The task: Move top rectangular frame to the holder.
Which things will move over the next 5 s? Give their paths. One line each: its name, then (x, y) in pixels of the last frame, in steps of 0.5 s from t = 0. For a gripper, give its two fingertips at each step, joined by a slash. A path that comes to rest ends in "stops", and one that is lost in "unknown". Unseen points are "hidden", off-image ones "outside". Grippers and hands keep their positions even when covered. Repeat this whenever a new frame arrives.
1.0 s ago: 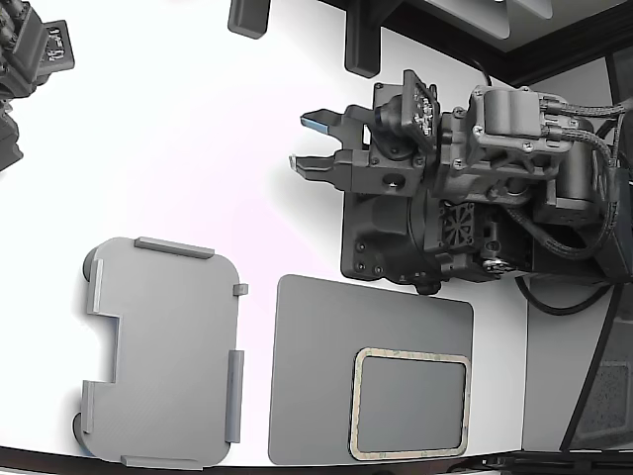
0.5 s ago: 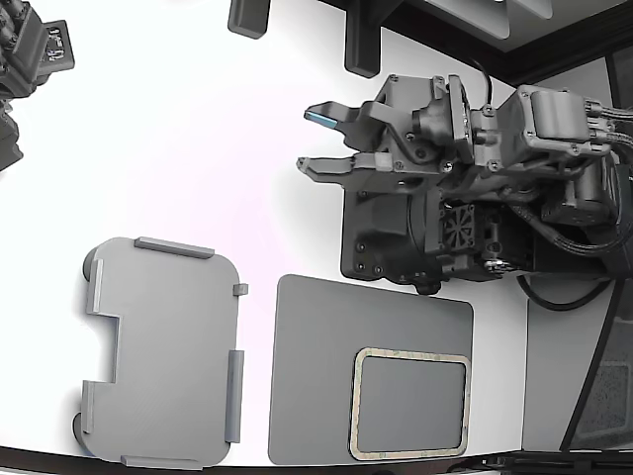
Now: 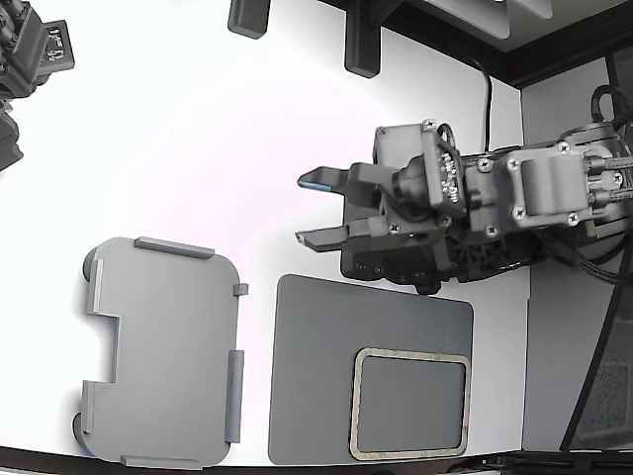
tan rectangular frame: (410, 405) (410, 405) (410, 405) (410, 405) (410, 405) (410, 405) (410, 405) (410, 407) (418, 417) (389, 446) (298, 445)
right gripper: (298, 182)/(297, 237) (294, 292)/(293, 346) (358, 349)/(355, 394) (399, 358)/(396, 395) (402, 351)/(399, 384) (397, 346)/(395, 375) (393, 344)/(391, 367) (391, 350)/(390, 361) (398, 358)/(397, 365) (383, 373)/(381, 380) (328, 371)/(325, 378)

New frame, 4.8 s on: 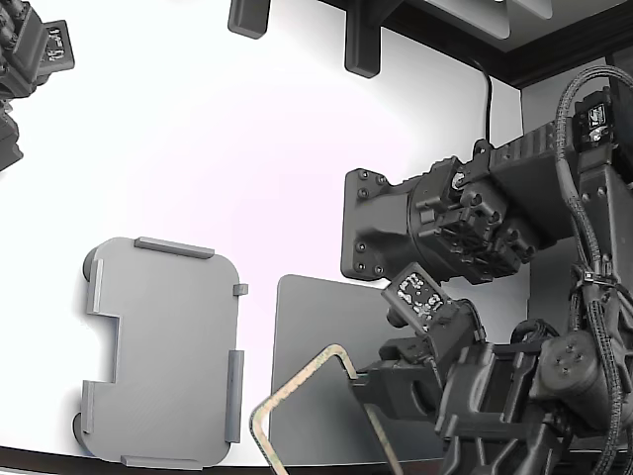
tan rectangular frame: (338, 462) (237, 420) (201, 387) (178, 365) (175, 358) (173, 354) (171, 353) (171, 352) (169, 353) stops
right gripper: (355, 377)/(352, 384) (287, 363)/(285, 369) (255, 342)/(253, 346) (234, 326)/(232, 330) (231, 320)/(229, 324) (228, 315)/(226, 319) (225, 314)/(223, 318) (224, 313)/(222, 317) (224, 312)/(220, 316) (227, 305)/(215, 311) (249, 220)/(230, 244)

